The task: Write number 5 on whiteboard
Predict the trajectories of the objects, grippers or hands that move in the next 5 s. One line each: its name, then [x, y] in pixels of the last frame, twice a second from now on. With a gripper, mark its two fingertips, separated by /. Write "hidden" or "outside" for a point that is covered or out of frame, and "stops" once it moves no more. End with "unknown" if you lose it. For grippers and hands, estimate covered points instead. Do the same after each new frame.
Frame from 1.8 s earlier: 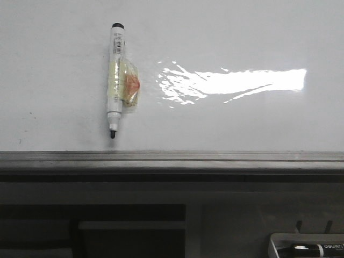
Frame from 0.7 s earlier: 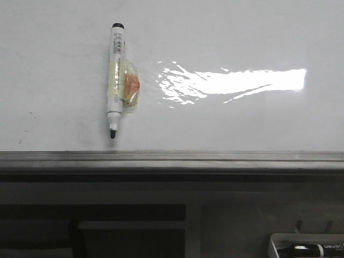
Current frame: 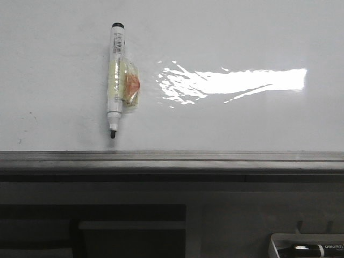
white marker with taped red magnet: [118, 81] [118, 81] [118, 81] [120, 83] [123, 88] [118, 74] [123, 68] [159, 89] [161, 94] [160, 93] [161, 60]
left gripper: outside outside [84, 99]/[53, 109] [129, 105]/[101, 113] [126, 130]/[106, 131] [104, 122]/[89, 115] [94, 119]/[83, 106] [127, 135]/[116, 122] [127, 140]/[116, 126] [127, 145]/[116, 131] outside
right gripper: outside outside outside outside outside outside [130, 45]/[148, 44] [128, 64]/[149, 64] [125, 101]/[145, 94] [134, 95]/[149, 91] outside

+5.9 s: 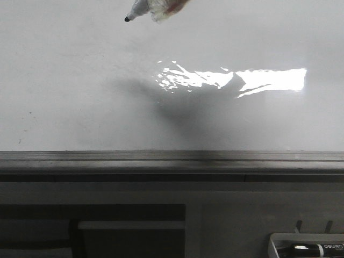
white marker with taped red magnet: [164, 2] [156, 2] [164, 1] [183, 1] [209, 10] [223, 21] [227, 30] [231, 38] [233, 52] [247, 63] [257, 76]
right gripper: outside outside outside outside [200, 10]/[212, 8] [203, 15]/[215, 13] [207, 24]/[218, 22] [211, 33]/[222, 31] [213, 47]/[224, 45] [228, 58]/[238, 56] [238, 71]/[248, 69]

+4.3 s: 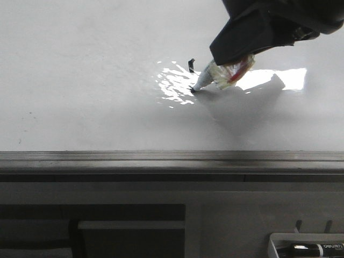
white marker with taped red magnet: [234, 62] [267, 66] [241, 93] [239, 45] [241, 17] [238, 30] [238, 30] [242, 31] hidden hidden hidden
right gripper: [213, 56]/[225, 54] [249, 59]/[259, 58] [221, 88]/[232, 86] [219, 41]/[230, 39] [223, 13]/[234, 12] [220, 24]/[231, 23] [220, 24]/[231, 23] [224, 26]/[235, 25] outside outside outside

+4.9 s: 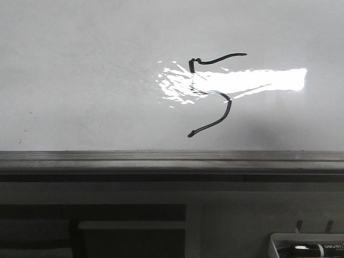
white marker with taped red magnet: hidden [164, 1] [102, 0] [110, 0] [137, 5] [158, 31] [150, 15] [126, 24] [134, 36] [143, 38] [142, 48]
left gripper: outside outside [118, 9]/[105, 1] [107, 24]/[113, 12] [117, 60]/[105, 43] [132, 93]/[120, 75] [143, 73]/[126, 64] [134, 66]/[117, 67] [142, 77]/[126, 79] [146, 70]/[130, 72] [120, 39]/[103, 40]

